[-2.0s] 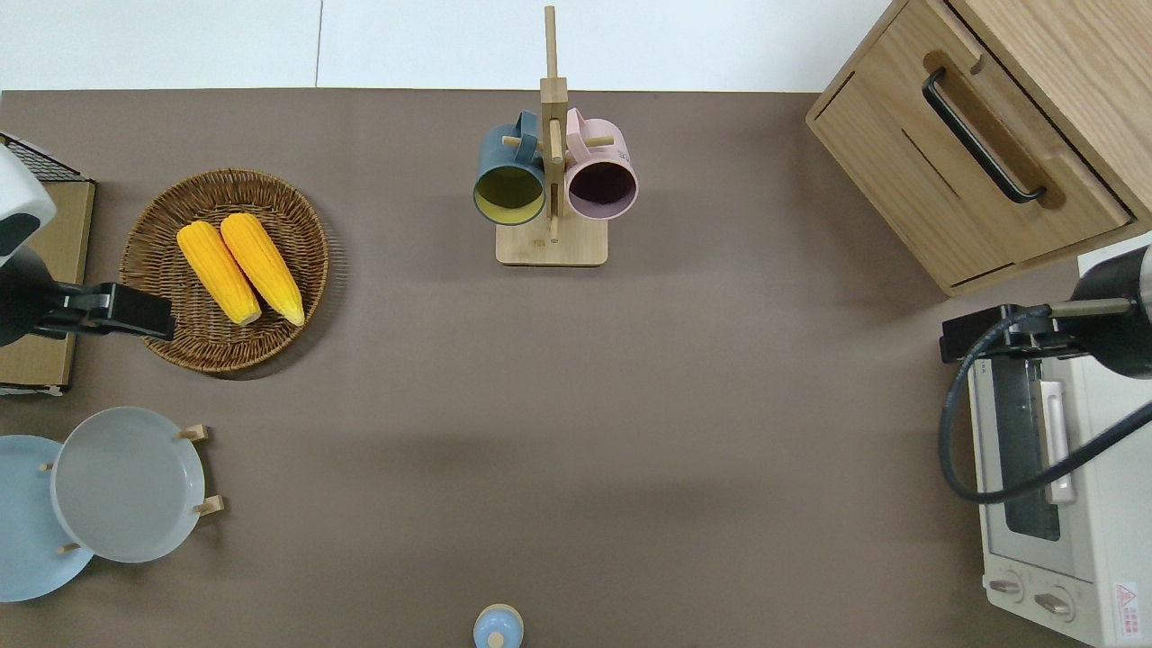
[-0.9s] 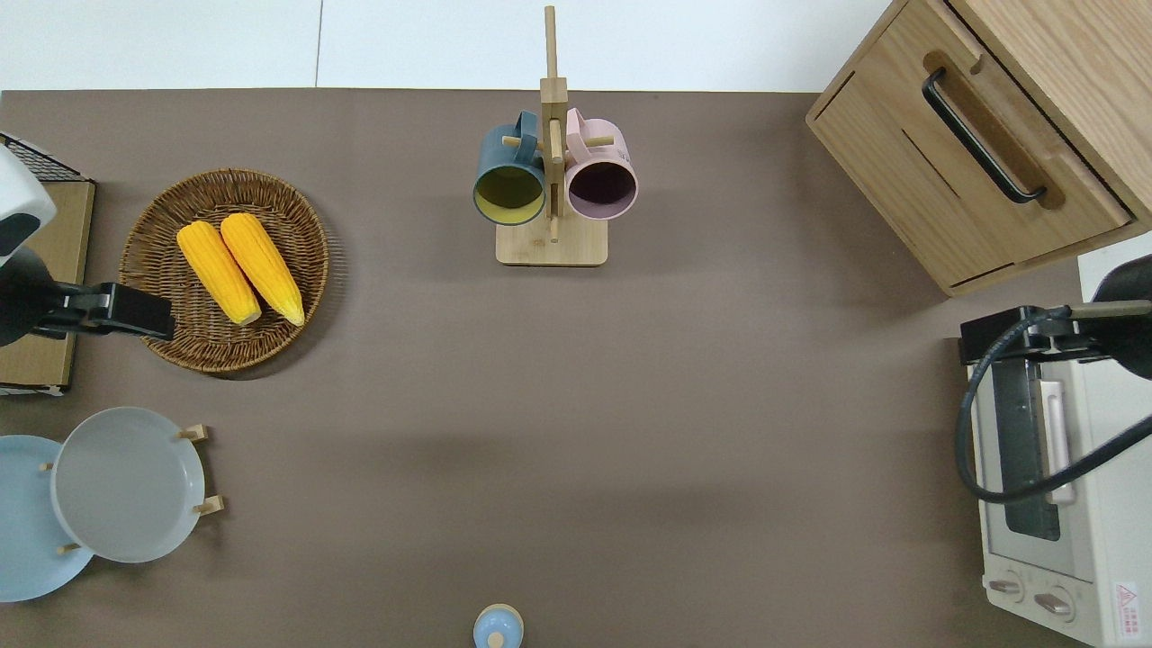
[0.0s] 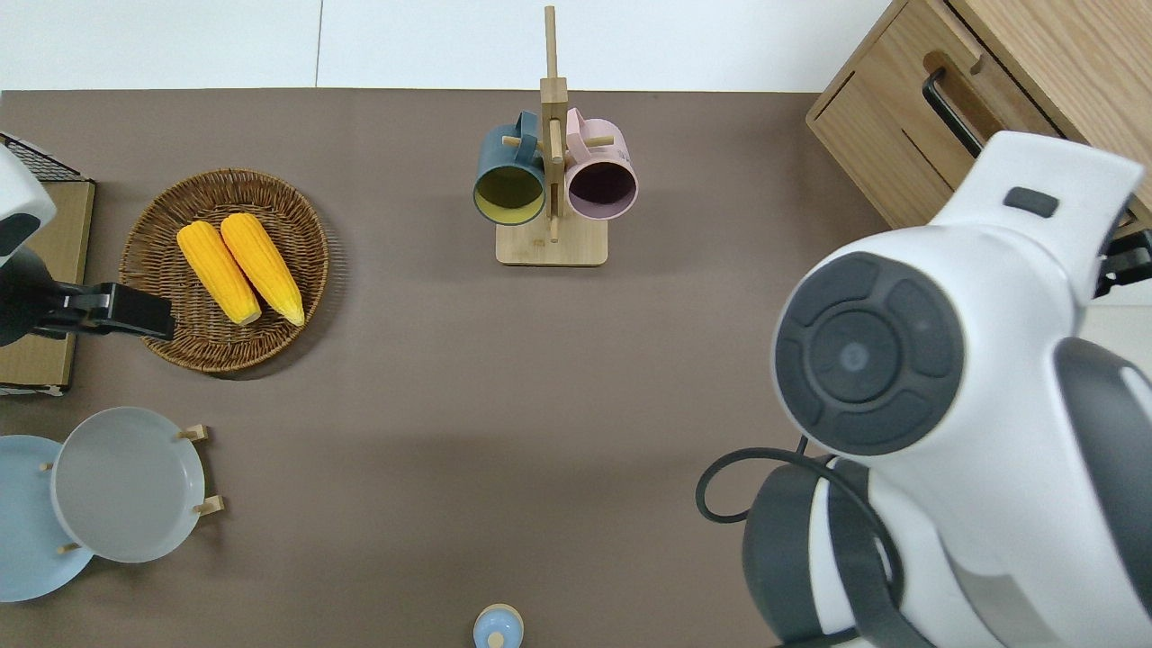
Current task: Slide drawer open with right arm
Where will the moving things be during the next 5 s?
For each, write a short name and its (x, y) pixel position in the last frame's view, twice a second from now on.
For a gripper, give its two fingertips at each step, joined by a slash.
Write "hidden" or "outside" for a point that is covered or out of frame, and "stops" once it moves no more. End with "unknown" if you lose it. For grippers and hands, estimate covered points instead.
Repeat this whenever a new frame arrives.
wooden drawer with black handle: (1082, 86) (1082, 86) (1082, 86) (1082, 86) (1082, 86) (1082, 86) (1082, 86) (1082, 86) (1082, 86) (1077, 89) (1052, 105)
right gripper: (1150, 241)/(1150, 257) (1110, 169)/(1101, 187) (1078, 157)/(1069, 173) (1046, 150)/(1037, 163) (1015, 142)/(1006, 153) (1019, 135)/(1010, 146) (1014, 121)/(1005, 132) (1003, 103)/(996, 115) (979, 111)/(973, 121) (967, 119)/(962, 128) (939, 136)/(935, 145)

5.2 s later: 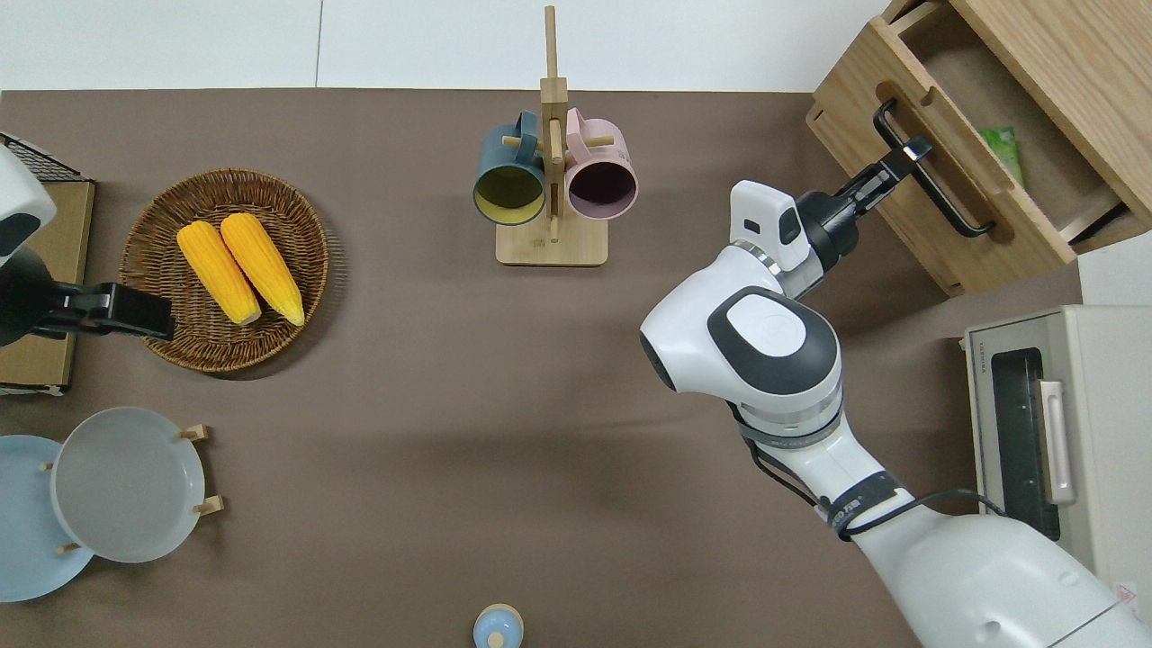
wooden drawer with black handle: (1039, 113) (999, 138) (961, 164) (941, 179) (921, 193) (911, 200) stops
small green packet: (997, 158) (955, 188) (916, 216) (895, 232) (873, 248) (862, 256) stops
right gripper: (923, 146)/(920, 155) (879, 177)/(875, 186) (837, 207)/(833, 216) (813, 223)/(810, 232) (790, 242)/(788, 251) (779, 249)/(776, 260) (773, 250)/(770, 261) (743, 275)/(736, 292) (745, 293)/(744, 311) (743, 336)/(744, 354) (812, 342)/(814, 361)

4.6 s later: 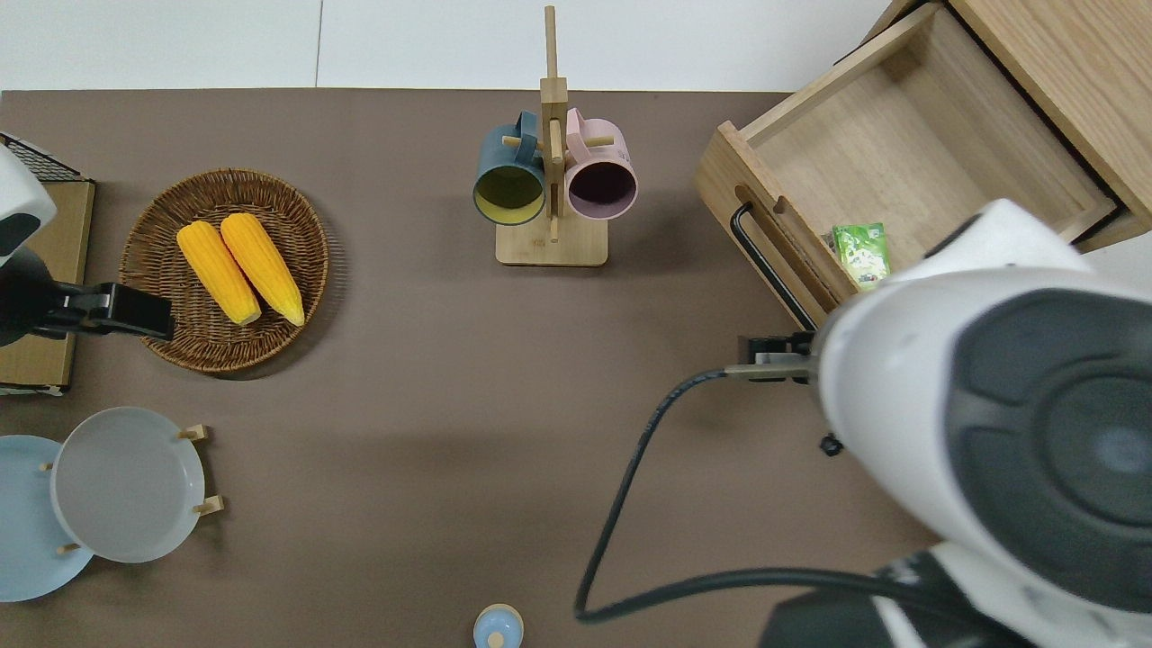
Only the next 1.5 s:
right gripper: (742, 346)/(743, 364) (830, 342)/(831, 360) (918, 338)/(919, 357) (977, 335)/(977, 355)

